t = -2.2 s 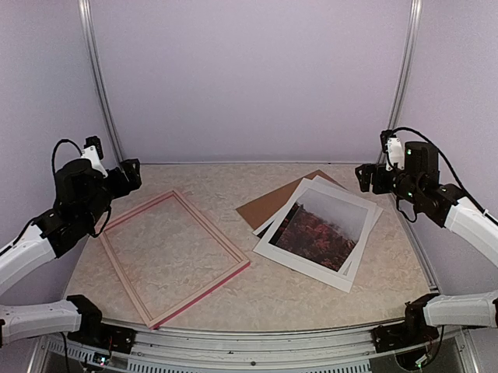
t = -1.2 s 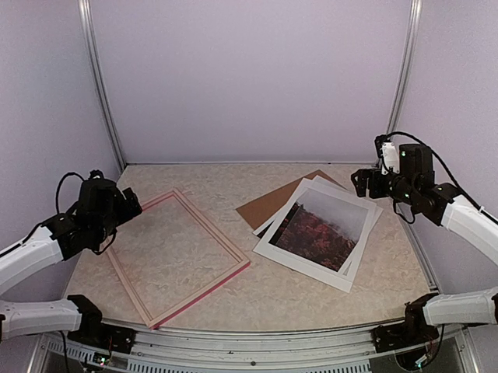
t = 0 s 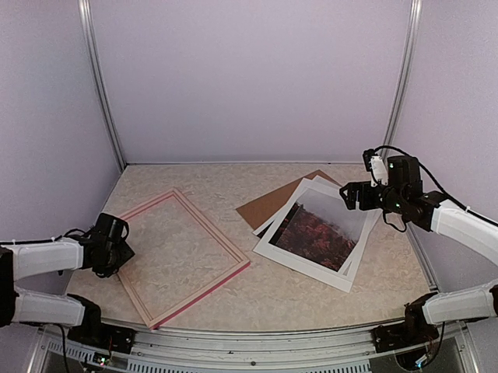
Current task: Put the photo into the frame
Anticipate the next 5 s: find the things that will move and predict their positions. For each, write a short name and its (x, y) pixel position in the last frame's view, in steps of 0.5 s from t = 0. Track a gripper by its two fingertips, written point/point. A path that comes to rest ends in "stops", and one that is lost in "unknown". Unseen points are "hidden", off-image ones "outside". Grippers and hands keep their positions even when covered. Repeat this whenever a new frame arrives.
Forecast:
pink wooden picture frame: (170, 253) (188, 242) (203, 233) (208, 228) (203, 230) (202, 232) (199, 233) (195, 236) stops
brown backing board: (305, 216) (305, 216) (310, 215) (315, 214) stops
white mat border: (320, 231) (324, 230) (331, 229) (337, 228) stops
clear plastic sheet: (321, 230) (324, 230) (331, 228) (336, 228) stops
robot's left gripper: (112, 263)/(126, 250) (128, 248)/(134, 245) (155, 223)/(161, 223) (154, 219)/(160, 220) (152, 219)/(157, 220) (136, 220)/(157, 225) (132, 221)/(159, 219) (141, 218)/(161, 215) (145, 199)/(172, 196) (218, 180)/(247, 184) (264, 212)/(289, 220)
robot's right gripper: (340, 191)/(366, 188) (339, 192)/(365, 189) (337, 198)/(364, 196) (334, 203)/(360, 202) (322, 208)/(347, 206) (271, 244)/(296, 235) (245, 267)/(267, 256) (230, 290)/(249, 275) (289, 236)/(318, 229) (375, 227)/(402, 236) (379, 232)/(403, 244)

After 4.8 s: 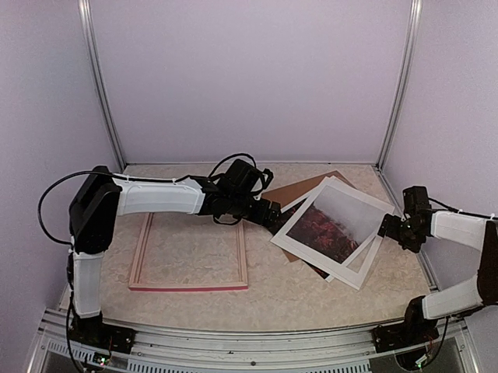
brown backing board: (314, 214) (314, 214) (314, 214) (314, 214) (315, 214) (318, 221) (323, 229) (327, 233) (324, 233) (314, 231) (314, 231)
red forest photo: (326, 225) (326, 225) (326, 225) (326, 225) (326, 225) (330, 228) (338, 232) (342, 235) (334, 234) (319, 233) (319, 233)
white mat border: (337, 228) (337, 228) (330, 226) (325, 225) (325, 225) (331, 229) (339, 234) (343, 237) (334, 236) (317, 235) (317, 235)
clear plastic sheet: (336, 228) (336, 228) (330, 226) (325, 225) (325, 225) (331, 229) (339, 233) (343, 236) (334, 235) (317, 234) (317, 234)
robot's left gripper: (255, 209)/(280, 217) (268, 207)/(292, 213) (251, 183)/(274, 184) (252, 192)/(272, 192) (253, 197)/(271, 198) (253, 213)/(268, 216) (254, 248)/(268, 252) (253, 258)/(270, 263) (278, 231)/(299, 235) (262, 239)/(286, 242) (256, 233)/(276, 235)
robot's right gripper: (382, 230)/(407, 243) (371, 236)/(392, 249) (354, 232)/(373, 245) (347, 232)/(366, 246) (348, 226)/(368, 240) (356, 228)/(380, 241) (380, 226)/(404, 238) (369, 222)/(391, 230) (354, 224)/(374, 230) (345, 227)/(368, 230) (343, 236)/(362, 241)

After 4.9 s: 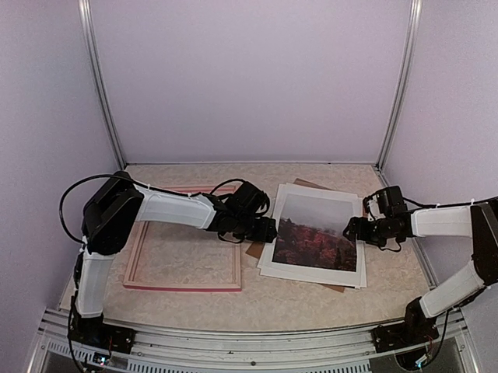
robot's left gripper: (256, 233)/(276, 235) (257, 235)/(276, 237) (257, 235)/(276, 238) (262, 238)/(279, 240) (264, 240)/(280, 241) (257, 247)/(273, 248) (260, 250)/(275, 249) (260, 253)/(274, 250) (264, 245)/(276, 242) (263, 244)/(279, 239) (261, 241)/(277, 237)
robot's right gripper: (344, 233)/(364, 238) (344, 244)/(362, 251) (346, 256)/(363, 264) (346, 256)/(362, 264) (345, 255)/(360, 263) stops

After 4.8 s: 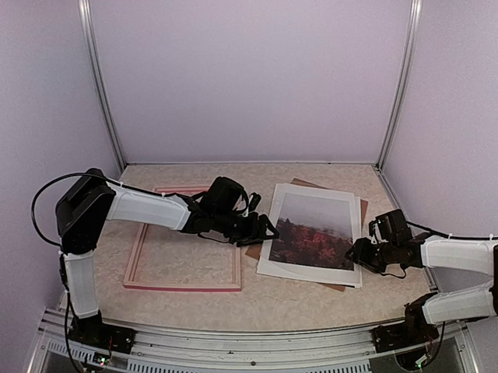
pink wooden picture frame: (188, 239) (188, 239) (188, 239) (188, 239) (188, 239) (188, 239) (195, 242) (209, 249) (224, 256) stops
brown backing board: (313, 231) (313, 231) (313, 231) (313, 231) (313, 231) (313, 231) (316, 231) (324, 233) (332, 234) stops
red forest photo: (315, 233) (315, 233) (314, 233) (314, 233) (314, 233) (314, 233) (318, 234) (327, 236) (335, 238) stops
white mat border: (313, 234) (307, 234) (304, 234) (304, 234) (304, 234) (304, 234) (309, 235) (320, 238) (331, 240) stops
clear plastic sheet: (313, 233) (310, 232) (308, 230) (307, 225) (306, 211) (298, 188) (287, 174) (282, 176) (277, 179) (236, 217) (227, 247)
robot's left gripper: (263, 241)/(279, 236) (254, 249)/(270, 245) (250, 252)/(266, 248) (251, 250)/(268, 247) (226, 218)/(249, 215) (145, 209)/(170, 201) (134, 224)/(157, 218) (148, 231)/(167, 228) (172, 242)/(193, 240) (135, 208)/(159, 197) (132, 217)/(155, 206)
robot's right gripper: (345, 255)/(358, 262) (343, 251)/(354, 258) (341, 244)/(348, 251) (343, 248)/(344, 249) (343, 220)/(343, 221) (336, 185)/(336, 185) (325, 169)/(325, 169) (323, 171)/(323, 171) (318, 176)/(318, 177) (284, 210)/(284, 210) (269, 245)/(269, 245)

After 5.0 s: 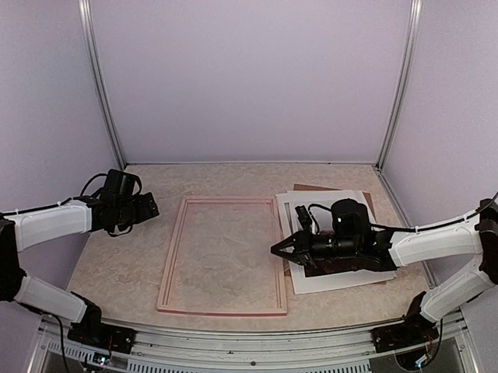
clear plastic sheet: (226, 249) (226, 252) (225, 255) (223, 255) (223, 255) (223, 255) (223, 253) (223, 250) (225, 246) (227, 233) (227, 216)
robot's left gripper: (132, 217)/(156, 206) (137, 218)/(161, 208) (143, 223)/(168, 215) (151, 233)/(172, 227) (160, 245)/(176, 236) (168, 244)/(177, 238) (172, 230)/(174, 228) (175, 223)/(175, 223) (177, 214)/(177, 214) (178, 210)/(178, 210) (178, 197)/(178, 197)
robot's right gripper: (272, 250)/(272, 250) (273, 266)/(273, 266) (260, 267)/(264, 272) (257, 268)/(259, 269) (258, 271)/(259, 272) (258, 272)/(259, 273) (260, 272)/(261, 273) (264, 272)/(272, 274) (266, 265)/(282, 267) (278, 239)/(294, 238) (281, 217)/(295, 213)

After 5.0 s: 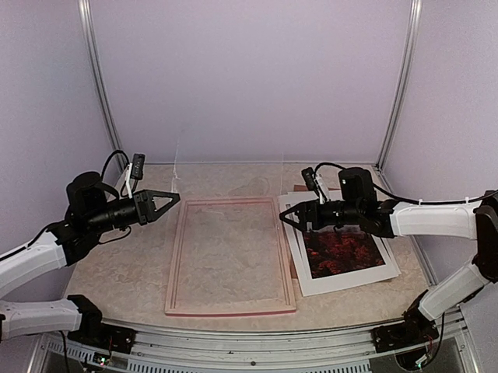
clear plastic sheet: (227, 215) (228, 207) (227, 202) (227, 200) (227, 200) (228, 202) (229, 212) (224, 219) (220, 226) (215, 231) (220, 248)
robot's left gripper: (178, 196)/(178, 196) (179, 190)/(179, 190) (178, 186)/(178, 186) (174, 185)/(174, 185) (174, 191)/(174, 191) (174, 194)/(175, 193) (163, 207)/(171, 202) (157, 222)/(172, 215) (150, 228)/(172, 218) (118, 211)/(138, 193) (129, 220)/(151, 205)
robot's right gripper: (281, 216)/(296, 212) (277, 214)/(286, 212) (272, 210)/(275, 209) (276, 203)/(277, 201) (275, 195)/(276, 195) (275, 194)/(275, 194) (275, 210)/(275, 210) (265, 227)/(266, 227) (259, 205)/(259, 206) (248, 206)/(248, 207) (254, 238)/(254, 238)

